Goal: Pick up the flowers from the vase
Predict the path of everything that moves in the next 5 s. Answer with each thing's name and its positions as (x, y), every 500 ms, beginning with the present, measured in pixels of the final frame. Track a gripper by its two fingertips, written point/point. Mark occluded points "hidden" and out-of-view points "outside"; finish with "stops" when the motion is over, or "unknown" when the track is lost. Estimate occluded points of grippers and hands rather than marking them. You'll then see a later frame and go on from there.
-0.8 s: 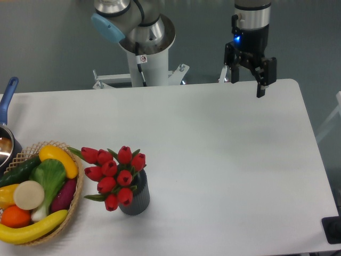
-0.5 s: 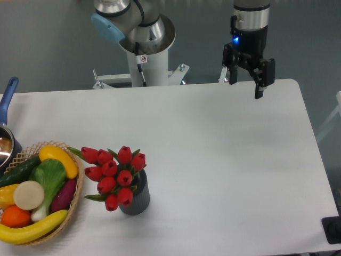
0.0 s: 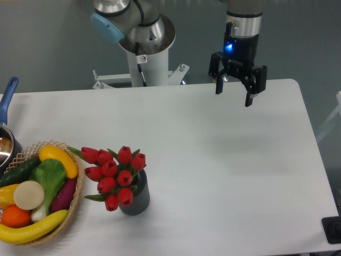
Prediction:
red tulip bouquet: (114, 175) (114, 175) (114, 175) (114, 175) (114, 175) (114, 175) (114, 173) (113, 170) (113, 166) (112, 150) (110, 133)
gripper: (247, 104)/(219, 93) (218, 132)/(190, 119) (182, 151)/(156, 132) (158, 165)/(135, 142) (146, 178)/(125, 154) (135, 192)/(116, 166) (127, 191)/(111, 169) (121, 184)/(116, 177) (124, 182)/(119, 176) (123, 175)/(117, 169) (117, 160)/(110, 154)

